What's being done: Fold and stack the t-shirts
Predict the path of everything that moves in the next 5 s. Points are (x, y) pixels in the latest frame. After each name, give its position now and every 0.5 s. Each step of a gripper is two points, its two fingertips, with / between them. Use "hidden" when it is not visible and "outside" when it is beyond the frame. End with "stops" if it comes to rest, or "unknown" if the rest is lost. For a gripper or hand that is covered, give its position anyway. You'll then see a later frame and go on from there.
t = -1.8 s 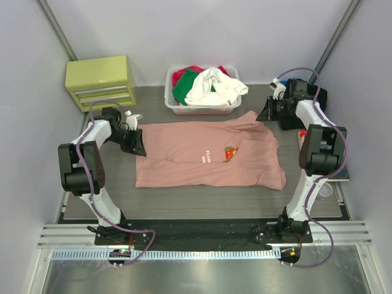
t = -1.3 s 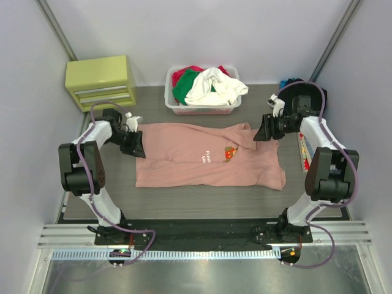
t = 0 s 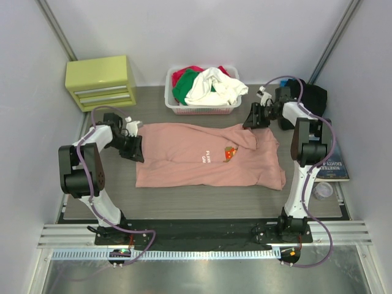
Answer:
pink t-shirt: (211, 156) (211, 156) (210, 156) (209, 157) (209, 157) (209, 157) (209, 157) (211, 159) (213, 162) stops
robot's right gripper: (243, 126)/(249, 127) (244, 132)/(244, 132) (239, 135)/(241, 134) (240, 147)/(246, 145) (234, 152)/(240, 150) (229, 149)/(236, 147) (233, 147)/(233, 147) (235, 134)/(235, 134) (247, 137)/(247, 137) (263, 144)/(263, 144) (258, 155)/(266, 154)

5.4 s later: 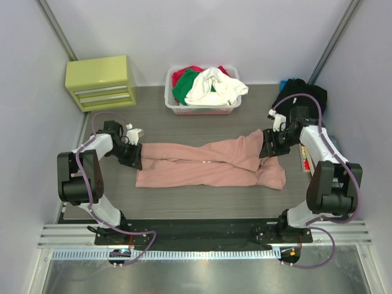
robot's right gripper: (260, 157)/(268, 156) (264, 151)/(272, 152) (265, 150)/(273, 151) (270, 150)/(270, 150) (275, 136)/(278, 137) (272, 138)/(283, 139) (265, 151)/(274, 151) (267, 147)/(269, 148) (272, 141)/(272, 141) (268, 137)/(277, 137) (258, 146)/(268, 145)

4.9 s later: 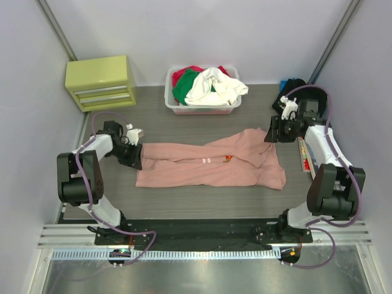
robot's left gripper: (137, 167)/(142, 168) (128, 156)/(138, 160) (142, 150)/(151, 151) (144, 153)/(153, 153) (142, 153)/(151, 153) (145, 154)/(151, 154) (148, 155)/(148, 155) (151, 150)/(151, 150) (148, 160)/(148, 160) (136, 161)/(144, 163) (131, 152)/(140, 155)
robot's right gripper: (264, 140)/(273, 140) (248, 158)/(257, 156) (247, 158)/(256, 156) (247, 160)/(257, 157) (247, 160)/(257, 157) (248, 160)/(257, 157) (248, 161)/(257, 158) (248, 161)/(257, 158) (248, 161)/(257, 158) (249, 162)/(259, 159) (251, 158)/(262, 154)

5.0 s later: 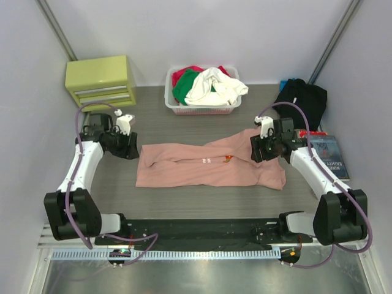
robot's left gripper: (130, 153)/(139, 156) (138, 157)/(147, 159) (138, 156)/(147, 159) (138, 156)/(147, 159) (138, 157)/(147, 159) (137, 158)/(146, 160) (153, 155)/(159, 155) (155, 168)/(161, 167) (151, 162)/(158, 162) (151, 163)/(159, 162) (155, 162)/(155, 162)
robot's right gripper: (252, 158)/(262, 154) (246, 161)/(253, 158) (252, 153)/(252, 153) (257, 157)/(257, 157) (263, 159)/(264, 159) (259, 160)/(269, 158) stops

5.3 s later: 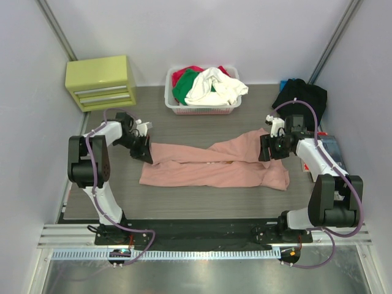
robot's left gripper: (153, 162)/(153, 162) (142, 160)/(142, 160) (135, 160)/(135, 160) (131, 161)/(139, 161) (133, 152)/(142, 154) (142, 158)/(150, 160) (147, 163)/(147, 163) (146, 168)/(147, 168) (145, 160)/(151, 163) (152, 164)/(157, 166) (155, 168)/(155, 168)
robot's right gripper: (259, 159)/(270, 157) (259, 160)/(270, 158) (259, 160)/(270, 158) (259, 160)/(270, 157) (250, 162)/(259, 158) (243, 159)/(252, 155) (246, 159)/(246, 159) (249, 160)/(251, 159) (246, 159)/(253, 155) (263, 143)/(270, 142) (263, 142)/(263, 142)

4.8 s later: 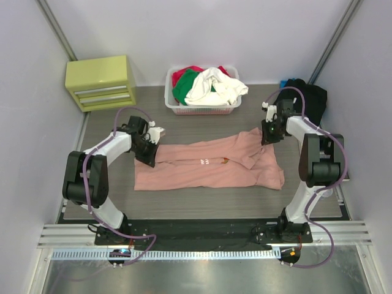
robot's right gripper: (262, 144)/(264, 144) (264, 138)/(264, 138) (262, 136)/(272, 135) (261, 145)/(261, 145) (257, 150)/(257, 150) (258, 153)/(258, 153) (273, 148)/(273, 148) (271, 135)/(272, 135) (255, 135)/(262, 135) (261, 137)/(261, 137) (259, 136)/(271, 136)

